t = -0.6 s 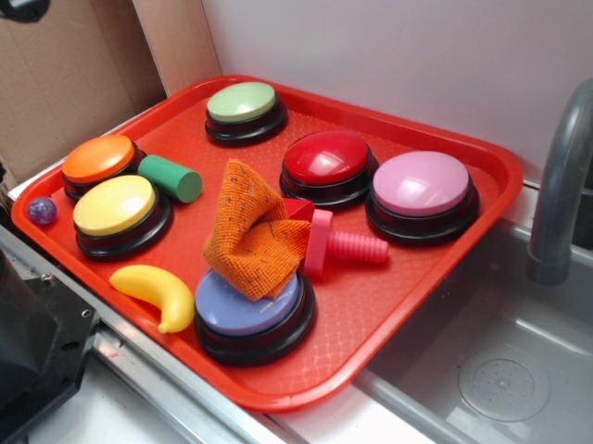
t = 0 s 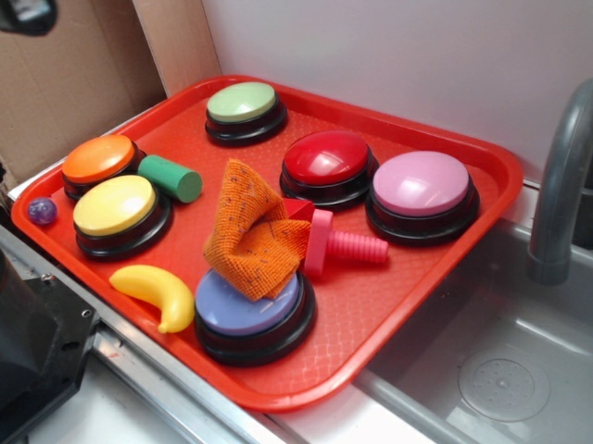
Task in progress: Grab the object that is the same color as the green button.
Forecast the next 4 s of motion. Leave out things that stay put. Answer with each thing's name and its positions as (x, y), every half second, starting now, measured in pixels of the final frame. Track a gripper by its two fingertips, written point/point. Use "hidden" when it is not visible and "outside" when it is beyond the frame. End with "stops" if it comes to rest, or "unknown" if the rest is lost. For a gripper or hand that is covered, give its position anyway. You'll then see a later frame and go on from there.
green cylinder block: (170, 179) (170, 179) (170, 179) (170, 179) (170, 179) (175, 177) (179, 176) (179, 168) (162, 137)
robot's right gripper: outside/(47, 33) (54, 74)/(128, 63) (100, 122)/(173, 111) (130, 153)/(199, 146) (144, 166)/(209, 158) (154, 181)/(216, 167) (165, 187)/(219, 174) (169, 185)/(213, 177) (160, 136)/(201, 139)

